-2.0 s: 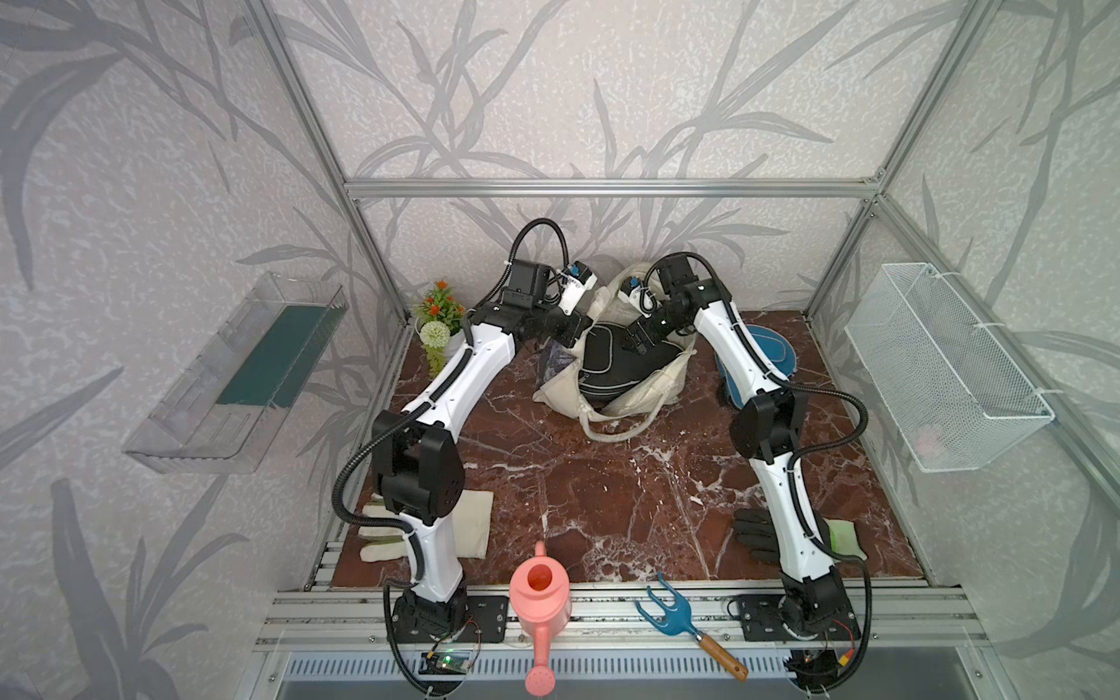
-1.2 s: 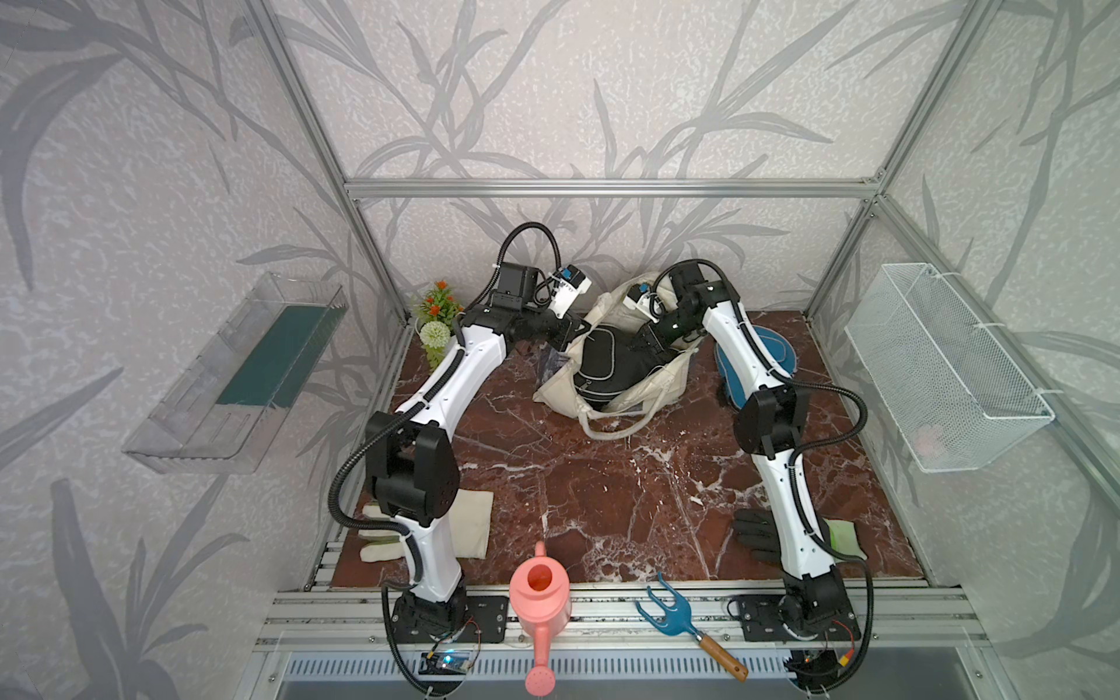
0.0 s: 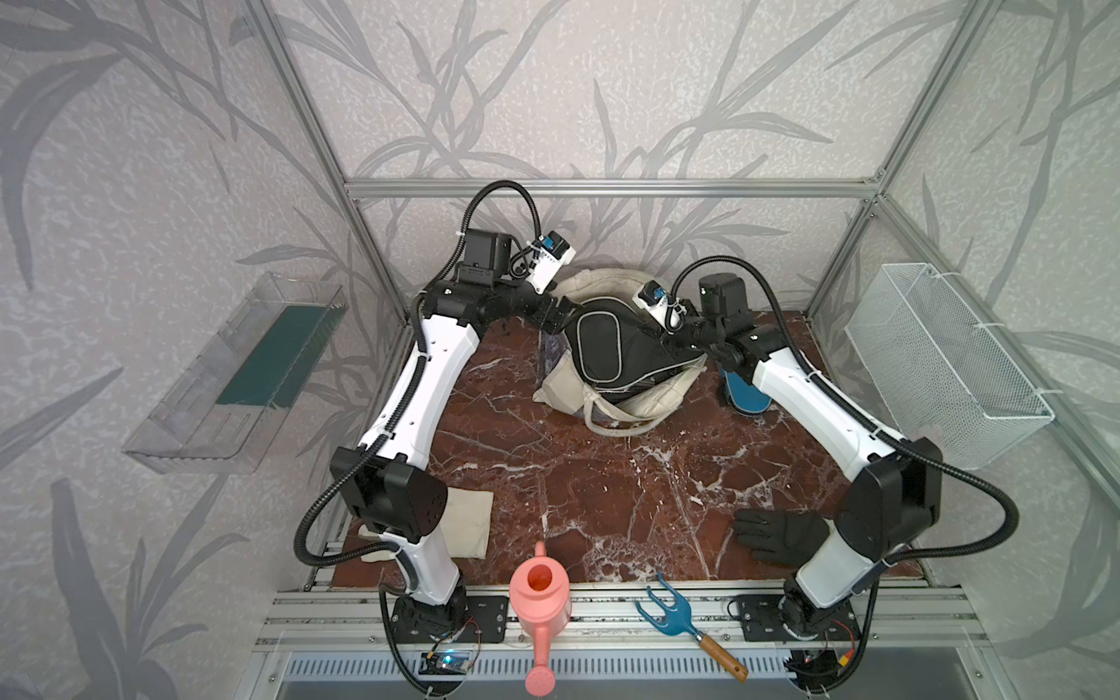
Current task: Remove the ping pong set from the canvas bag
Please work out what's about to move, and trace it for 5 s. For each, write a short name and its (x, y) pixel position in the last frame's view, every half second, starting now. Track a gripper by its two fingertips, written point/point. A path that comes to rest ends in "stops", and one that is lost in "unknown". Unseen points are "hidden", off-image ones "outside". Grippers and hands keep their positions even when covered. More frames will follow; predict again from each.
black paddle case with white piping: (625, 346) (621, 339) (623, 341) (625, 352) (625, 350) (631, 312) (696, 300) (774, 367) (775, 466) (777, 460) (773, 443)
left gripper: (581, 313)/(567, 334) (595, 327)/(577, 346) (595, 327)/(572, 346) (591, 345)/(571, 359) (591, 345)/(571, 359) (574, 298)/(562, 324) (558, 278)/(552, 308) (575, 290)/(571, 316) (581, 296)/(576, 322) (583, 306)/(577, 325) (571, 310)/(569, 317)
right gripper: (665, 338)/(670, 346) (670, 336)/(675, 346) (661, 325)/(669, 339) (667, 313)/(675, 334) (635, 338)/(644, 346) (647, 307)/(653, 316) (708, 302)/(711, 312) (778, 380)/(780, 390) (787, 462)/(789, 473) (796, 462)/(800, 471) (789, 443)/(791, 452)

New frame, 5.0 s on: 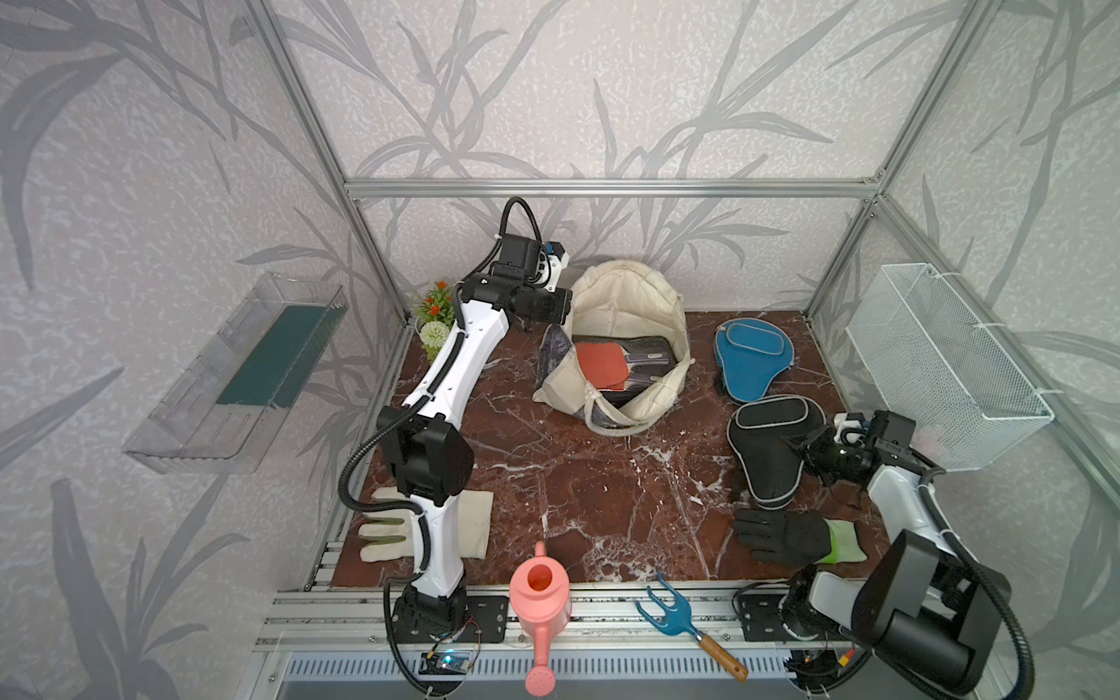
right gripper: (789, 443)/(791, 452) (795, 443)/(796, 452) (797, 443)/(799, 453) (812, 443)/(816, 466) (796, 444)/(804, 467) (791, 446)/(799, 462) (791, 445)/(797, 459) (794, 441)/(799, 459) (784, 439)/(790, 463) (751, 431)/(755, 460) (679, 372)/(686, 401)

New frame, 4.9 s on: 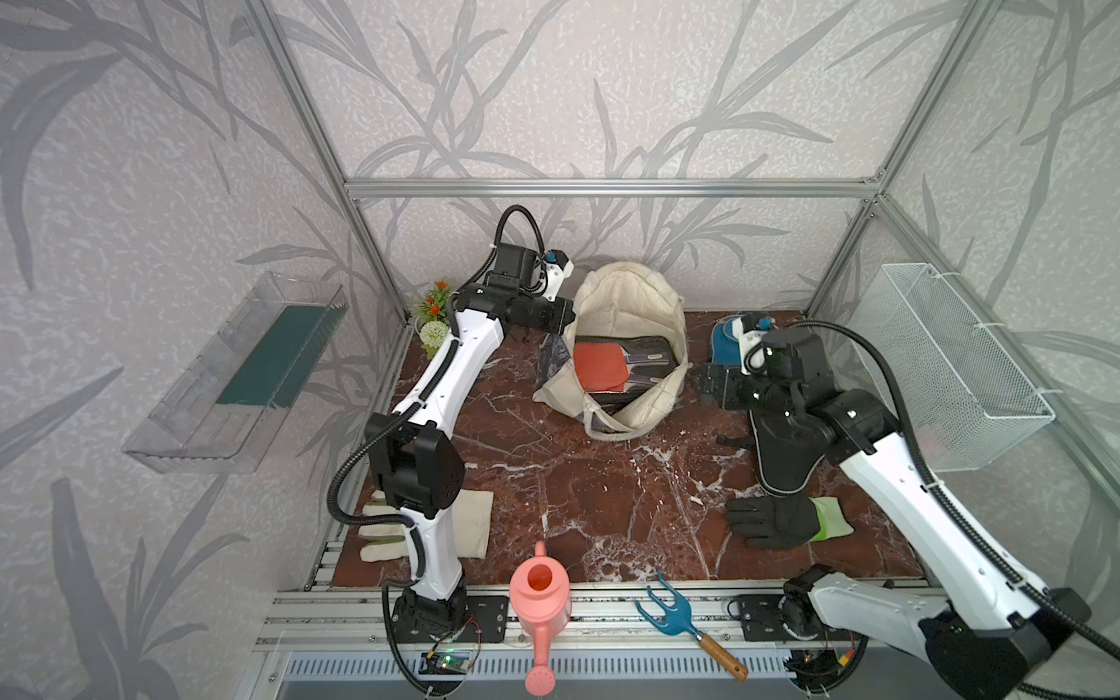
clear ping pong set case with red paddle: (625, 366) (623, 371) (625, 376) (629, 375) (632, 374) (630, 371) (632, 353) (640, 332) (652, 308) (666, 279) (675, 259)
left gripper: (574, 318)/(572, 325) (567, 324)/(565, 331) (567, 334)/(563, 341) (573, 335)/(569, 342) (577, 336)/(574, 343) (576, 335)/(573, 342) (566, 329)/(563, 336) (563, 314)/(558, 334) (575, 305)/(568, 332) (592, 304)/(584, 328) (606, 301)/(597, 323)
right gripper: (702, 374)/(705, 404) (590, 362)/(607, 387) (619, 359)/(630, 378) (641, 359)/(648, 376) (660, 359)/(665, 374) (671, 359)/(674, 369) (681, 337)/(683, 345) (692, 306)/(693, 315) (710, 280)/(711, 290) (733, 255)/(732, 265) (748, 238)/(747, 250)

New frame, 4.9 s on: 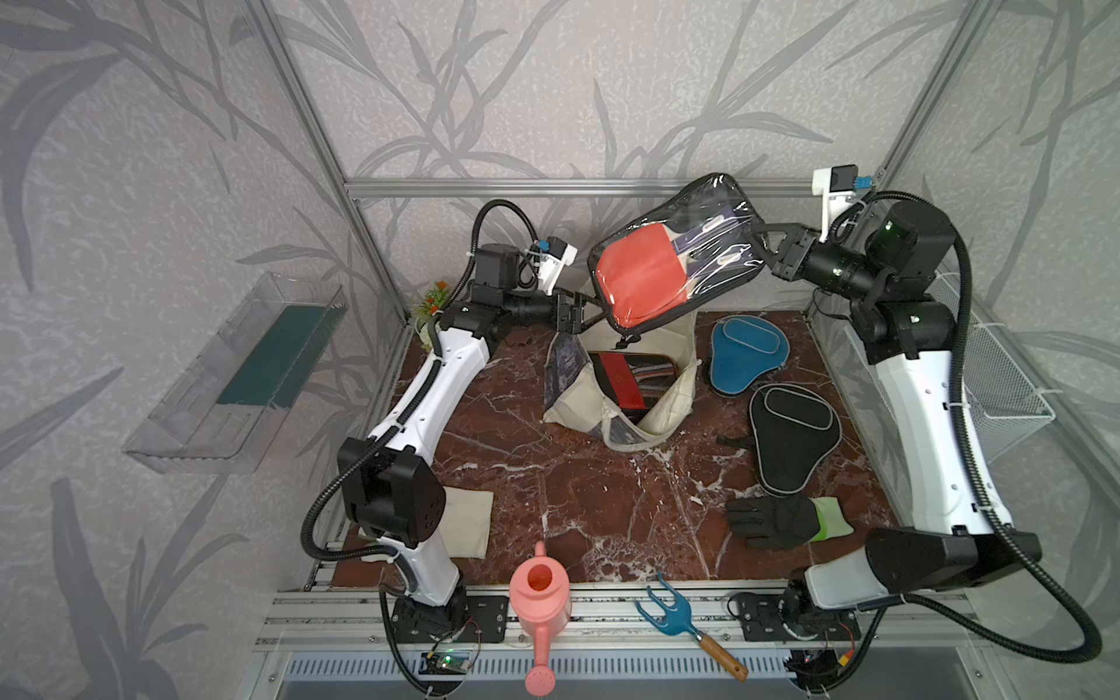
cream canvas bag: (619, 364) (619, 364) (619, 364) (619, 364) (619, 364) (619, 364) (620, 364) (621, 362) (623, 361) (624, 360) (583, 362)
clear ping pong set case with red paddle: (677, 256) (664, 271) (651, 287) (629, 299) (626, 334) (625, 369) (634, 372) (697, 352) (761, 331) (759, 355) (724, 352)
black and red paddle pack: (633, 381) (633, 381) (633, 381) (633, 381) hidden hidden hidden hidden (633, 381) (629, 381) (585, 384)
left gripper: (605, 303)/(597, 325) (606, 295)/(598, 312) (607, 287)/(600, 299) (594, 284)/(589, 293) (596, 311)/(590, 320) (600, 341)/(593, 349) (598, 342)/(591, 351) (598, 329)/(591, 345) (597, 316)/(590, 339) (580, 320)/(576, 331) (530, 322)/(526, 329)
right gripper: (751, 235)/(749, 245) (738, 252)/(738, 268) (726, 269)/(726, 290) (718, 303)/(725, 331) (683, 304)/(688, 339) (645, 310)/(646, 343) (633, 350)/(638, 359) (698, 331)/(703, 340) (764, 312)/(768, 322) (763, 333)/(765, 344) (730, 334)/(732, 343)

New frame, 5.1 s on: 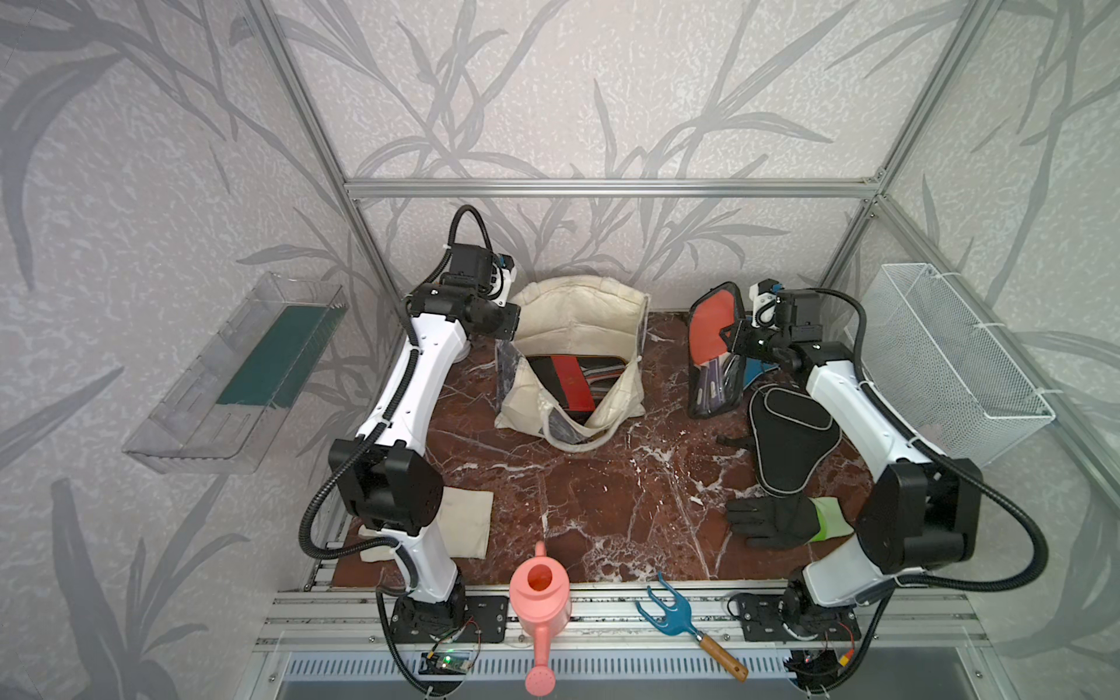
clear ping pong set case with red paddle: (716, 350) (674, 359) stops
left gripper: (518, 322)/(515, 329) (518, 325)/(515, 332) (521, 327)/(517, 334) (524, 329)/(520, 336) (527, 331)/(523, 338) (527, 331)/(523, 338) (527, 331)/(524, 338) (530, 331)/(527, 338) (533, 335)/(530, 342) (527, 345)/(524, 352) (520, 353)/(517, 360)
right gripper: (723, 332)/(725, 341) (686, 341)/(689, 350) (689, 345)/(692, 353) (692, 348)/(695, 356) (695, 352)/(698, 359) (687, 350)/(692, 358) (689, 343)/(694, 356) (682, 336)/(688, 358) (635, 346)/(644, 371) (635, 356)/(642, 371) (652, 365)/(655, 374)

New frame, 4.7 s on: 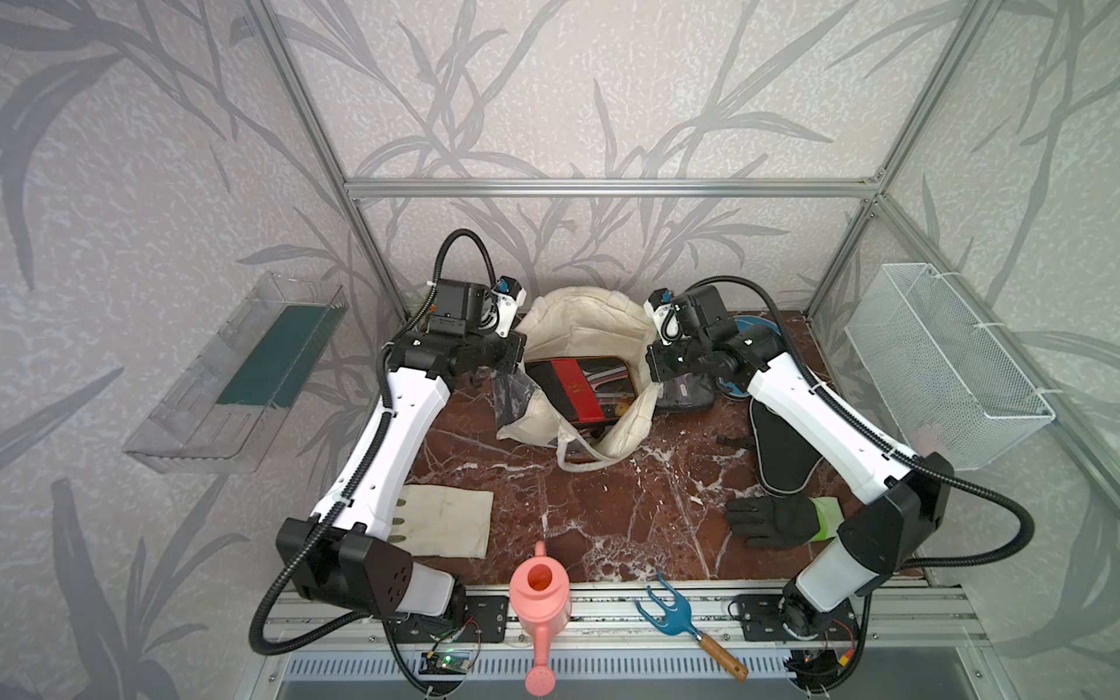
cream canvas bag: (579, 376) (584, 382) (588, 388) (618, 415) (623, 427) (621, 425) (620, 428) (624, 441) (616, 437) (613, 434) (609, 425)
black and red paddle pack: (579, 392) (581, 398) (582, 404) (611, 430) (616, 443) stops
left gripper: (523, 350)/(520, 357) (518, 354)/(515, 361) (513, 359)/(510, 366) (530, 369)/(527, 376) (565, 353)/(551, 383) (575, 360)/(563, 379) (570, 359)/(563, 369) (576, 362)/(569, 371) (579, 362)/(572, 371) stops
right gripper: (649, 359)/(653, 367) (654, 369)/(657, 378) (658, 379)/(662, 388) (689, 409)/(693, 418) (689, 420)/(693, 429) (684, 415)/(692, 432) (657, 428)/(675, 453) (611, 465)/(635, 486) (599, 425)/(618, 444) (590, 418)/(609, 437) (595, 408)/(611, 423)

